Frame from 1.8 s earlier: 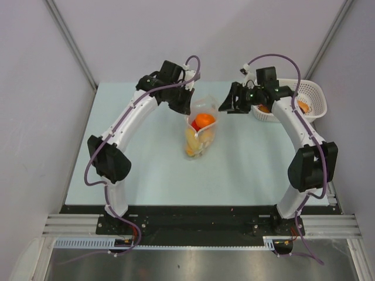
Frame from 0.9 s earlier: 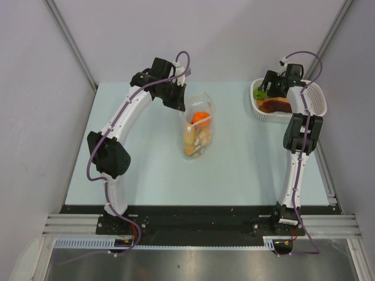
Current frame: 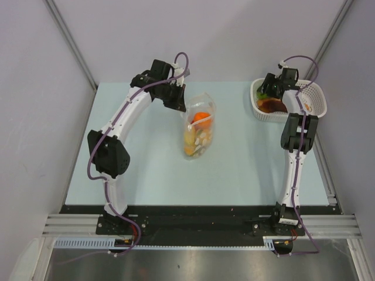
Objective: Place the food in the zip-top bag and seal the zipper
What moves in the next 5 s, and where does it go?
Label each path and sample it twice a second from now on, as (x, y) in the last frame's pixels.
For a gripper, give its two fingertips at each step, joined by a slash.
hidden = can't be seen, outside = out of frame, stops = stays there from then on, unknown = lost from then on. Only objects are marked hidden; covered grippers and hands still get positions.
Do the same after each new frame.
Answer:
round green fruit: (262, 93) (266, 61) (214, 97) (202, 126) (199, 141) stops
robot's left gripper: (185, 110)/(185, 110) (190, 109)/(190, 109) (193, 111)/(193, 111) (192, 112)/(192, 112) (192, 112)/(192, 112) (189, 111)/(189, 111) stops
robot's right gripper: (259, 91)/(268, 94) (261, 61)/(270, 63) (205, 104)/(213, 99) (196, 126)/(205, 116) (245, 78)/(259, 79) (278, 87)/(290, 83) (268, 96)/(277, 88) (271, 95)/(279, 88) (275, 90)/(275, 90) (283, 71)/(284, 70) (283, 85)/(293, 77)

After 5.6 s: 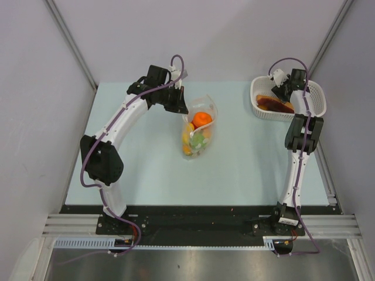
round green fruit: (197, 140) (197, 140) (197, 140) (198, 140) (198, 141) (199, 143) (199, 144) (199, 143) (199, 143) (202, 142) (212, 139)
dark green cucumber: hidden (298, 97) hidden hidden (270, 57) (213, 90) (200, 113) (203, 123) (205, 132) (206, 131) (206, 128)
long yellow vegetable: (187, 139) (187, 139) (187, 139) (187, 139) (187, 139) (187, 139) (187, 139) (187, 139) (187, 139) (189, 140) (200, 141)
robot's left gripper: (187, 112)/(187, 112) (188, 112)/(188, 112) (188, 111)/(188, 111) (188, 112)/(188, 112) (189, 113)/(189, 113) (188, 115)/(188, 115) (187, 117)/(187, 117) (188, 116)/(188, 116) (188, 117)/(188, 117) (191, 119)/(191, 119) (191, 126)/(198, 137)
robot's right gripper: (283, 98)/(292, 91) (286, 98)/(293, 91) (290, 97)/(294, 94) (292, 83)/(297, 80) (274, 51)/(280, 49) (214, 81)/(218, 83) (199, 104)/(204, 106) (202, 115)/(207, 116) (206, 110)/(220, 109) (211, 124)/(219, 124) (207, 110)/(207, 110)

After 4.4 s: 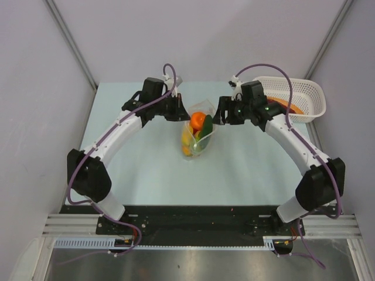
clear dotted zip-top bag: (198, 129) (203, 128) (206, 128) (205, 128) (201, 139) (201, 140) stops
round green fruit: (199, 143) (209, 140) (216, 138) (216, 137) (216, 140) stops
dark green cucumber: (206, 132) (206, 128) (205, 126) (206, 128) (202, 142) (201, 143) (201, 143) (201, 144) (200, 144) (198, 140) (199, 140)
orange fruit: (198, 120) (198, 119) hidden hidden (184, 141) (185, 141) stops
long yellow vegetable: (187, 139) (197, 141) (204, 142) (204, 143) (201, 152) (203, 152) (204, 153) stops
robot's left gripper: (190, 118)/(190, 118) (194, 131)/(200, 136) (190, 120)/(191, 138) (198, 125)/(196, 136) (204, 141)/(204, 141) (206, 141)/(206, 141) (206, 141)/(206, 141) (205, 141)/(205, 141) (205, 141)/(205, 142) (214, 115)/(215, 127) (225, 125)/(224, 135)
robot's right gripper: (213, 121)/(224, 121) (209, 113)/(209, 113) (202, 116)/(202, 116) (201, 115)/(201, 115) (191, 119)/(193, 114) (236, 128)/(243, 116) (225, 141)/(229, 131) (223, 133)/(225, 128) (222, 133)/(222, 133) stops

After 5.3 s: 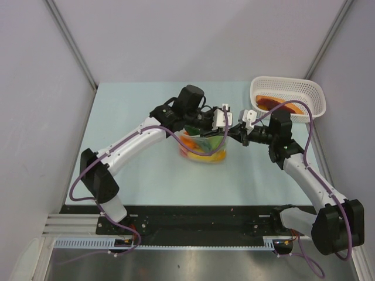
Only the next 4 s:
clear dotted zip-top bag: (203, 143) (203, 143) (205, 142) (210, 143) (211, 139) (207, 129) (201, 130) (200, 145) (199, 160)
round green fruit: (217, 143) (217, 143) (219, 141) (223, 141) (227, 137) (221, 129) (215, 131) (215, 147) (216, 162)
dark green cucumber: (199, 139) (199, 139) (202, 140) (208, 140) (210, 136) (205, 130) (197, 139) (194, 155) (191, 169)
orange fruit: (188, 142) (188, 142) (190, 140) (195, 140) (196, 139) (192, 132) (187, 128) (187, 144) (186, 159)
long yellow vegetable: (206, 156) (206, 155) (208, 154) (213, 154) (215, 151) (211, 134) (205, 119) (205, 132) (204, 143)
robot's left gripper: (226, 127)/(225, 135) (226, 131)/(226, 134) (220, 129)/(220, 130) (202, 124)/(202, 125) (178, 121)/(178, 122) (172, 101)/(172, 102) (167, 143)/(167, 144) (171, 167)/(171, 177) (172, 123)/(180, 142)
robot's right gripper: (223, 132)/(223, 132) (222, 132)/(222, 132) (225, 132)/(225, 132) (233, 128)/(233, 128) (239, 127)/(239, 127) (231, 106)/(231, 106) (220, 141)/(220, 141) (229, 177)/(225, 158) (230, 141)/(240, 122)

